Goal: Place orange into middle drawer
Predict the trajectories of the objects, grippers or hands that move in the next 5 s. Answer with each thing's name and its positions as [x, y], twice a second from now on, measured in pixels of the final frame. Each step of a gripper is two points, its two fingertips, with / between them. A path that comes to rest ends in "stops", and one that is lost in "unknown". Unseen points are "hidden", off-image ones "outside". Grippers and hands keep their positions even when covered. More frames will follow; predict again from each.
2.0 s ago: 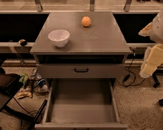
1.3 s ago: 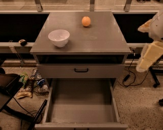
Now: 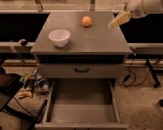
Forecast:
robot gripper with tan fingers: [109, 26]/[124, 1] [108, 27]/[123, 3] [102, 27]/[117, 5] [94, 26]/[110, 8] [89, 23]/[105, 10] [85, 24]/[100, 14] [81, 25]/[94, 17] [78, 26]/[89, 17] [76, 25]/[87, 18] [79, 24]/[84, 19] [80, 23]/[84, 19]

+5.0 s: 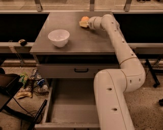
orange: [85, 21] [85, 21] [89, 21] [95, 24] [105, 28] [111, 42] [114, 55] [113, 59] [109, 72] [105, 84] [100, 91]
robot gripper with tan fingers: [80, 23]/[84, 19] [79, 23]/[84, 19] [83, 24]/[87, 20] [89, 27]/[93, 22] [98, 31]/[102, 26] [103, 46]/[107, 40] [107, 59]/[110, 53] [105, 63]/[109, 57] [101, 75]/[105, 69] [98, 86]/[101, 81] [93, 93]/[97, 88]

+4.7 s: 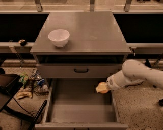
orange: [103, 88] [98, 92] [93, 97] [90, 104] [90, 107] [90, 107] [80, 110] [69, 112] [69, 113] [70, 113] [78, 112]
robot gripper with tan fingers: [97, 90]/[100, 86] [92, 94]/[95, 90] [87, 98]/[91, 94] [85, 106]/[88, 101] [85, 108]/[88, 104] [84, 108]/[88, 104] [82, 108]/[89, 102] [80, 108]/[91, 99] [81, 107]/[92, 98] [84, 105]/[96, 95] [91, 100]/[104, 88]

